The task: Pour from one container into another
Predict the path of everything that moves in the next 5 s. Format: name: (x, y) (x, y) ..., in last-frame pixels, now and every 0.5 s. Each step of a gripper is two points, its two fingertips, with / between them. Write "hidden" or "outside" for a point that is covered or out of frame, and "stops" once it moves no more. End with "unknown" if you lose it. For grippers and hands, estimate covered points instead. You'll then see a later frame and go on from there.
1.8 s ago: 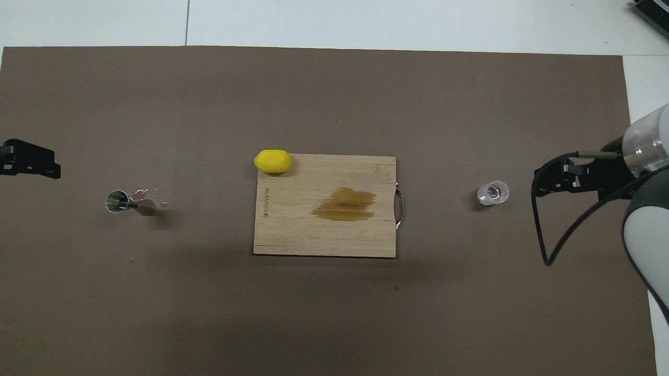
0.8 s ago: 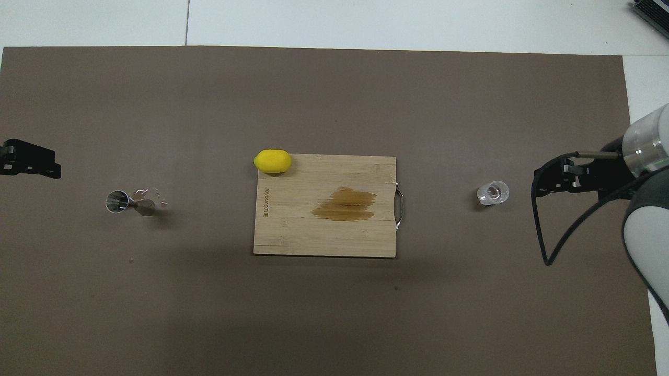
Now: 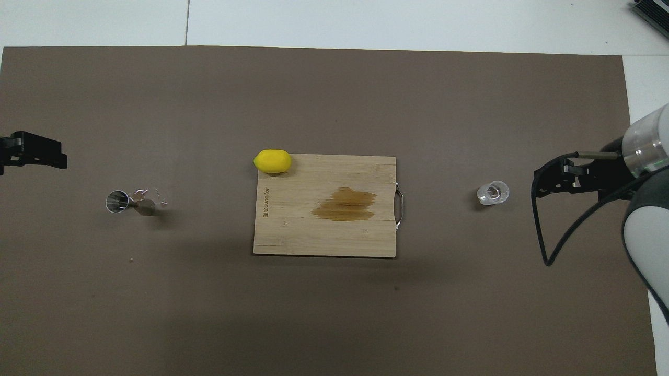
robot's left gripper: (61, 158)/(2, 164) (85, 164)/(31, 170) (109, 167)/(60, 172) (123, 165)/(78, 170) (123, 165)/(78, 170) (128, 184)/(83, 188) (133, 183)/(87, 187) (120, 183)/(83, 182) (103, 190)/(77, 168) (109, 198)/(99, 163) (112, 216)/(112, 176)

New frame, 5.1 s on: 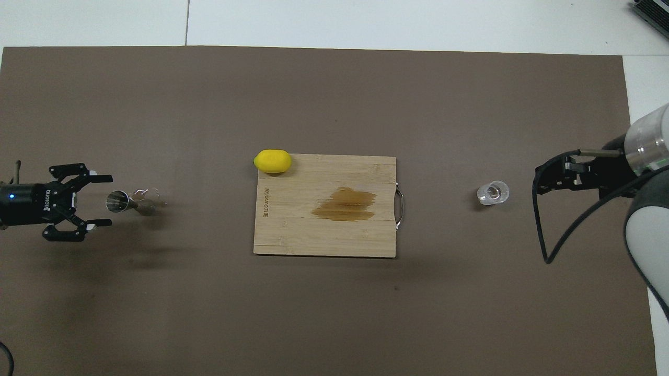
steel jigger: (130, 204) (130, 204) (130, 204) (130, 204) (130, 204) (130, 204) (130, 204) (162, 205) (205, 205) (248, 203) (293, 202)
robot's left gripper: (108, 220)/(109, 180) (108, 229)/(109, 189) (117, 225)/(118, 185) (117, 225)/(117, 185) (117, 220)/(115, 187) (120, 214)/(118, 190) (122, 212)/(120, 191) (154, 212)/(155, 190) (198, 212)/(202, 191) (240, 217)/(243, 194) (293, 210)/(294, 188)

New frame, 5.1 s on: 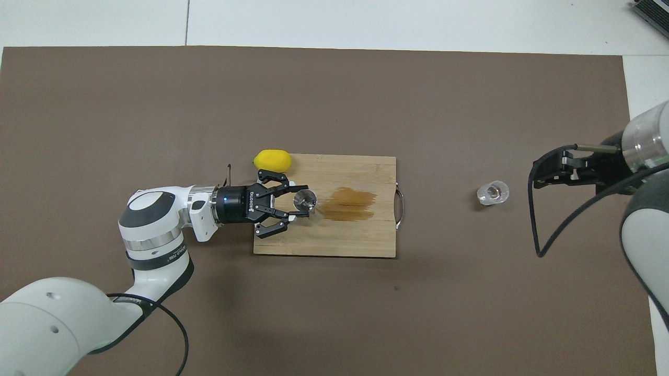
steel jigger: (306, 202) (336, 204) (358, 206) stops
robot's left gripper: (305, 210)/(305, 188) (355, 216)/(352, 194) (363, 214)/(358, 193) (361, 217)/(355, 189) (355, 223)/(347, 184) (322, 221)/(314, 181) (270, 226)/(267, 186) (184, 239)/(192, 197) (122, 240)/(137, 198) (67, 243)/(90, 198) (31, 241)/(60, 191)
robot's right gripper: (597, 190)/(538, 182) (597, 189)/(539, 182) (597, 189)/(539, 181) (597, 186)/(539, 176) (608, 195)/(555, 172) (592, 206)/(557, 170) (574, 210)/(552, 172) (561, 205)/(547, 167) (539, 206)/(528, 169) (521, 205)/(513, 170) (501, 207)/(494, 172)

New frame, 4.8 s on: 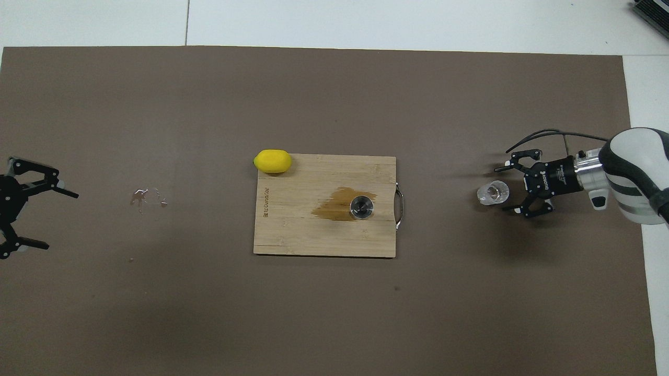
small clear glass: (492, 193) (492, 193) (491, 189) (491, 182) (471, 173) (420, 177) (392, 184) (382, 191) (375, 199) hidden hidden
robot's left gripper: (45, 243)/(72, 197) (25, 247)/(52, 193) (48, 234)/(45, 182) (58, 223)/(20, 194) (56, 202)/(3, 197) (51, 200)/outside (61, 188)/(7, 187) (80, 172)/(28, 172) (86, 173)/(35, 175) stops
robot's right gripper: (507, 205)/(499, 171) (497, 206)/(490, 173) (490, 199)/(486, 181) (491, 190)/(488, 171) (453, 182)/(450, 161) (420, 191)/(415, 169) (397, 192)/(392, 170) (391, 200)/(384, 179) (392, 202)/(382, 182) stops

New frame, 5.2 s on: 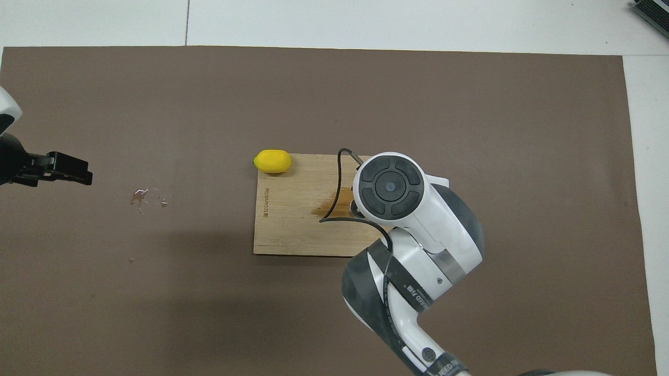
small clear glass: hidden hidden hidden hidden (378, 204) (389, 193) (411, 187) (463, 189) (480, 194) (488, 198) (490, 198)
robot's right gripper: (394, 204)/(381, 186) (394, 205)/(380, 187) (394, 205)/(380, 187) (394, 205)/(380, 187) (394, 206)/(383, 187) (397, 203)/(389, 182) (424, 197)/(419, 176) (462, 198)/(458, 178) (483, 206)/(479, 187) (501, 212)/(496, 177) (542, 209)/(529, 171)

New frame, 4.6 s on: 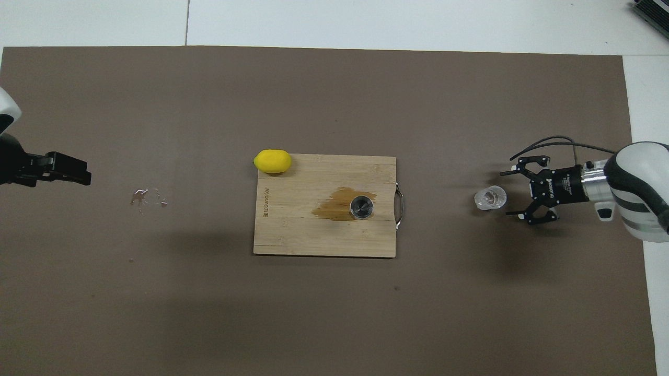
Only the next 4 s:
robot's left gripper: (84, 178)/(33, 180) (87, 177)/(35, 181) (105, 172)/(53, 181) (108, 170)/(56, 182) (104, 169)/(51, 180) (92, 174)/(38, 179) stops
robot's right gripper: (510, 210)/(505, 174) (547, 208)/(530, 172) (519, 206)/(483, 182) (545, 188)/(495, 177) (594, 178)/(535, 171) (603, 182)/(544, 178) (596, 182)/(538, 179) stops

